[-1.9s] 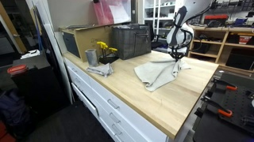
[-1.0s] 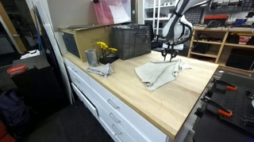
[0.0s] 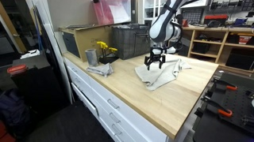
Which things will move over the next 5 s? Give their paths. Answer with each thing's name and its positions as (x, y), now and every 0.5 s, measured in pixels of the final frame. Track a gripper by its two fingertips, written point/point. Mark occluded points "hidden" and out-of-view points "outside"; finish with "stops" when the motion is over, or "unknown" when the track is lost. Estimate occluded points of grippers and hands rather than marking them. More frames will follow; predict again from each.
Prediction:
off-white towel: (160, 72) (160, 72) (160, 72) (160, 72) (160, 72) (157, 73) (153, 74) (151, 74) stops
gripper: (159, 68)/(149, 70) (149, 68)/(139, 71) (145, 69)/(135, 72) (141, 72)/(136, 73) (139, 74)/(138, 74) (131, 72)/(131, 72) (124, 67)/(123, 67) (127, 64)/(119, 62) (139, 69)/(133, 69) (146, 77)/(146, 77) (149, 82)/(149, 82)

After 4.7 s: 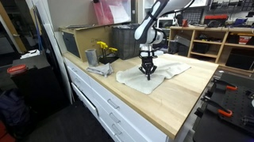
gripper: (149, 80)/(149, 80) (149, 83)/(149, 83) (150, 88)/(150, 88) (151, 89)/(151, 89) (147, 77)/(147, 77) (152, 68)/(152, 68) (157, 64)/(157, 64) (158, 62)/(158, 62) (156, 63)/(156, 63) (155, 61)/(155, 61) (155, 61)/(155, 61)

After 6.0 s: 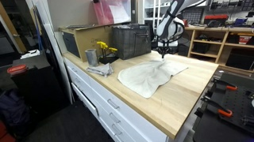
off-white towel: (150, 76) (150, 76) (150, 76) (150, 76) (152, 75) (154, 75) stops
gripper: (163, 58)/(163, 58) (170, 58)/(170, 58) (178, 65)/(178, 65) (181, 67)/(181, 67) (190, 67)/(190, 67) (195, 67)/(193, 67) (197, 55)/(188, 56) (185, 50)/(174, 51) (174, 49)/(166, 50) (174, 47)/(167, 49) (175, 39)/(169, 41)

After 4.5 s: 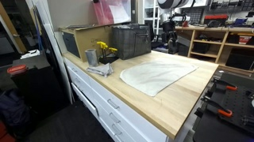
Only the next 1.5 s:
gripper: (174, 47)/(168, 49) (175, 38)/(169, 40) (177, 26)/(170, 26) (179, 23)/(172, 24)

